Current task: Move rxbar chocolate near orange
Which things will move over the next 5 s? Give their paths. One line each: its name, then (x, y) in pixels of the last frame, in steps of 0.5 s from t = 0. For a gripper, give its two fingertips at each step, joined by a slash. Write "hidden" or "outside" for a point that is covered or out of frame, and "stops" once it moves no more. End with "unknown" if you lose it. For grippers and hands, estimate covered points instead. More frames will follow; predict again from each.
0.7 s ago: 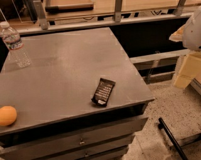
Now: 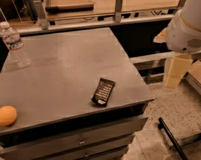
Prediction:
black chocolate rxbar: (103, 92) (103, 92) (103, 92) (103, 92) (103, 92) (103, 92) (103, 92) (103, 92) (103, 92) (102, 92) (99, 91)
robot gripper: (154, 41)/(168, 90) (129, 47)/(151, 90) (105, 52)/(135, 90) (102, 53)/(133, 90) (94, 57)/(131, 89) (83, 65)/(130, 89) (82, 71)/(129, 91) (82, 79)/(126, 95) (82, 87)/(122, 98) (86, 88)/(116, 97) (92, 89)/(108, 94)

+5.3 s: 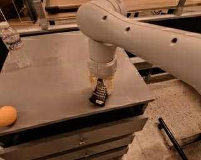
black chocolate rxbar: (100, 92) (99, 84) (85, 79) (65, 75) (52, 76) (48, 79) (39, 87) (33, 92) (28, 97) (24, 97) (24, 98)
robot gripper: (93, 90)/(109, 94) (91, 82)/(108, 87) (77, 77)/(95, 81) (57, 74)/(75, 76) (44, 75)/(62, 76) (39, 78)/(57, 79) (30, 87)/(49, 87) (24, 92)/(43, 90) (18, 97)/(37, 93) (12, 97)/(37, 93) (0, 94)/(45, 89)

